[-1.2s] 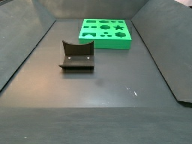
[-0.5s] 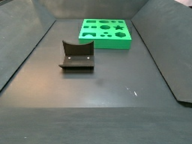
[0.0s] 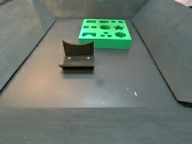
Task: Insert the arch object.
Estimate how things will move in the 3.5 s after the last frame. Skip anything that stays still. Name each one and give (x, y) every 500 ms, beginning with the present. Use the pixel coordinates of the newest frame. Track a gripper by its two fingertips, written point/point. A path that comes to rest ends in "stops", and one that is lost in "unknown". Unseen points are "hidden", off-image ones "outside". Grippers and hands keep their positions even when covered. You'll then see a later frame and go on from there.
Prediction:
green arch peg: (100, 0) (95, 6) (90, 11) (88, 18) (89, 21) (89, 22) (89, 25) (88, 32)
robot gripper: outside outside outside (88, 15)/(88, 13) (89, 19)/(89, 17) (89, 20)/(89, 18) (89, 23)/(88, 20) (88, 31)/(88, 29)

